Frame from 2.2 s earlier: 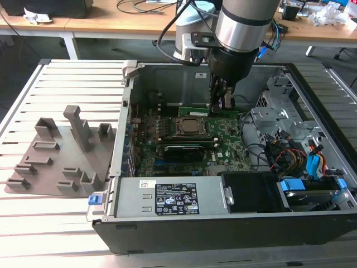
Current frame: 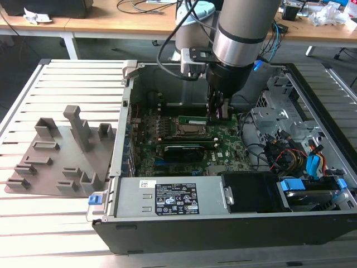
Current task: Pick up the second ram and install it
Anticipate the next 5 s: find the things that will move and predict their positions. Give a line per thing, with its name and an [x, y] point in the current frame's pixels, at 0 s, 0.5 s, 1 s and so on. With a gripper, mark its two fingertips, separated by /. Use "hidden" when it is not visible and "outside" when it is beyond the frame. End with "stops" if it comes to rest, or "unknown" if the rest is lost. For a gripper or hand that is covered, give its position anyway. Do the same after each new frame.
green RAM stick: [204, 121] [204, 122] [203, 124] [203, 126] [198, 127] [192, 128] [189, 129] [189, 129] [189, 130] [188, 131] [188, 133]
gripper: [209, 127]/[210, 128] [209, 128]/[209, 130] [209, 129]/[209, 131] [209, 132]/[209, 133] [203, 133]/[203, 134] [195, 134]/[195, 136] [194, 134]/[194, 135] [194, 133]/[194, 134] [194, 134]/[194, 135] [194, 135]/[194, 136] [193, 137]/[193, 139]

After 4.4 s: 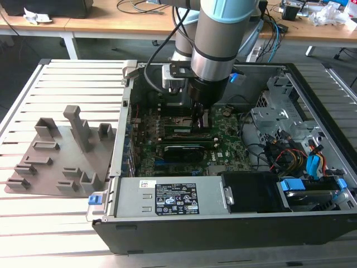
green RAM stick: [189, 130] [188, 133] [188, 135] stops
gripper: [194, 134]/[194, 136] [193, 137]/[193, 138] [193, 140]/[193, 141] stops

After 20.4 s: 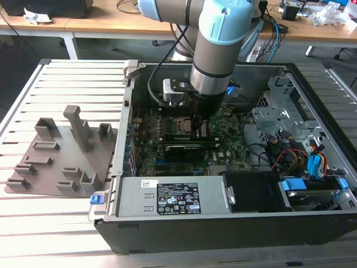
gripper: [193, 143]/[193, 144] [193, 143]/[194, 144] [193, 139]/[194, 143] [194, 134]/[195, 138] [194, 133]/[194, 133] [194, 133]/[194, 133] [194, 133]/[194, 133] [204, 134]/[204, 134] [209, 139]/[209, 139] [206, 135]/[206, 135] [184, 136]/[184, 136]

